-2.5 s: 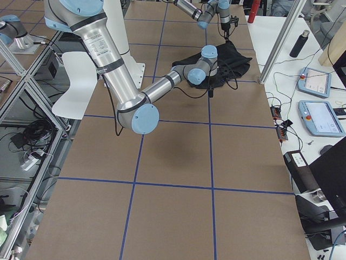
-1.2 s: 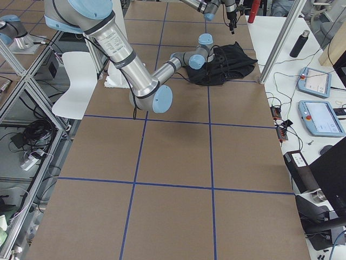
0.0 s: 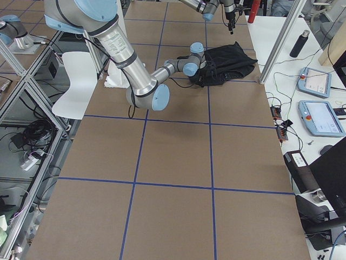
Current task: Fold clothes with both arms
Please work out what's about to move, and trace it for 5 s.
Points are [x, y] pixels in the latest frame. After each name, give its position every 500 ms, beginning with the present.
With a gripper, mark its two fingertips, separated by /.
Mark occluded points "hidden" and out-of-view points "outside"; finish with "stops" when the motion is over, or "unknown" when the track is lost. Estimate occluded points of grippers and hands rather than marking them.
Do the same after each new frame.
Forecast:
black T-shirt: [220, 64] [217, 66] [214, 68] [211, 69] [205, 72] [200, 75] stops
robot's right gripper: [204, 79]/[203, 87] [204, 80]/[203, 85] [202, 82]/[202, 82] [188, 81]/[188, 81] [175, 83]/[175, 84] [170, 83]/[170, 84] [173, 80]/[172, 86] [178, 73]/[178, 81] [180, 73]/[182, 79] [180, 77]/[183, 81] [177, 78]/[180, 82]

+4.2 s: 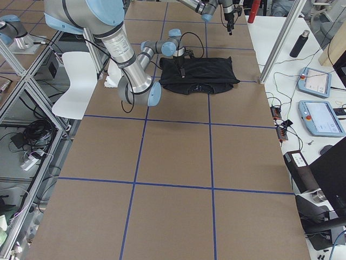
robot's right gripper: [180, 74]/[183, 80] [178, 78]/[181, 82] [177, 79]/[181, 82] [177, 79]/[181, 82] [175, 84]/[179, 87] [173, 88]/[177, 92] [175, 81]/[179, 85] [186, 75]/[190, 79] [185, 79]/[189, 82] [182, 79]/[186, 82] [182, 80]/[186, 83]

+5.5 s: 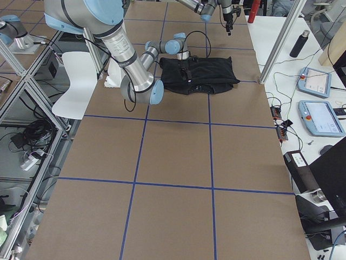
robot's left gripper: [231, 31]/[229, 36] [231, 31]/[229, 37] [231, 31]/[229, 37] [231, 32]/[229, 37] [231, 32]/[229, 37] [231, 32]/[228, 37] [230, 32]/[228, 37] [231, 32]/[228, 37] [228, 33]/[227, 38] [211, 42]/[210, 45] [188, 50]/[188, 52]
robot's right gripper: [185, 83]/[189, 86] [183, 91]/[188, 94] [182, 90]/[187, 93] [196, 77]/[201, 81] [210, 75]/[215, 79] [216, 76]/[221, 80] [219, 81]/[224, 86] [218, 85]/[224, 89] [211, 83]/[215, 90] [193, 86]/[194, 95] [179, 84]/[179, 94]

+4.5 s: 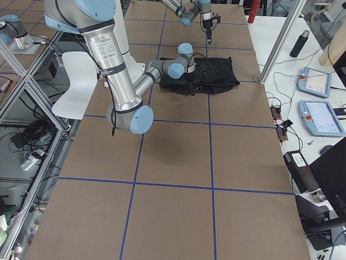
robot's left gripper: [211, 42]/[210, 45] [187, 50]/[187, 53] [169, 56]/[170, 58] [165, 58]/[167, 60] [162, 61]/[163, 63] stops
robot's right gripper: [193, 86]/[193, 95] [179, 84]/[179, 94] [177, 83]/[177, 93] [177, 83]/[176, 93] [176, 83]/[176, 93] [176, 83]/[176, 93] [176, 83]/[175, 92] [176, 83]/[175, 92] [174, 82]/[173, 92] [170, 82]/[168, 92] [169, 83]/[167, 92]

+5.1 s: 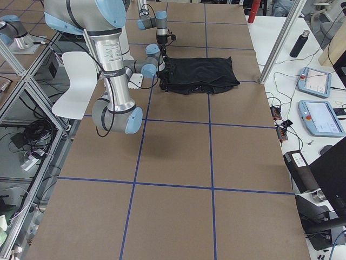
black T-shirt: [199, 75] [199, 75] [199, 75] [199, 75] [195, 75] [191, 76] [189, 76] [193, 76] [197, 76] [201, 77] [204, 78]
robot's left gripper: [163, 62]/[164, 62] [163, 62]/[164, 62] [163, 62]/[163, 62] [163, 62]/[163, 62] [161, 58]/[161, 58] [156, 49]/[156, 49] [164, 51]/[164, 51] [184, 52]/[184, 52] [198, 53]/[199, 54] [209, 55]/[209, 56] [213, 58]/[213, 58]
robot's right gripper: [169, 83]/[167, 91] [171, 84]/[169, 90] [171, 85]/[170, 89] [171, 86]/[171, 86] [167, 82]/[167, 83] [155, 74]/[155, 75] [163, 71]/[162, 71] [182, 71]/[182, 71] [197, 71]/[197, 71] [209, 75]/[209, 76] [214, 80]/[214, 81]

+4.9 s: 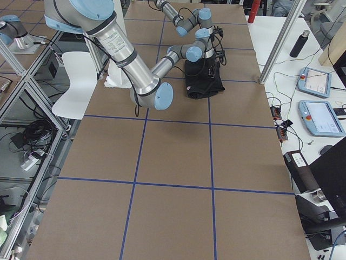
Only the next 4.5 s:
robot's left gripper: [212, 58]/[212, 58] [215, 53]/[216, 56] [214, 45]/[214, 50] [212, 44]/[212, 48] [212, 43]/[212, 48] [212, 43]/[212, 48] [212, 43]/[212, 48] [210, 37]/[209, 42] [210, 19]/[207, 25] [205, 0]/[201, 6]
robot's right gripper: [214, 79]/[214, 80] [219, 81]/[218, 84] [218, 67]/[217, 77] [207, 67]/[206, 76] [207, 72]/[206, 78] [222, 83]/[222, 83] [235, 87]/[235, 87] [236, 81]/[237, 89] [224, 91]/[227, 101] [209, 116]/[213, 129]

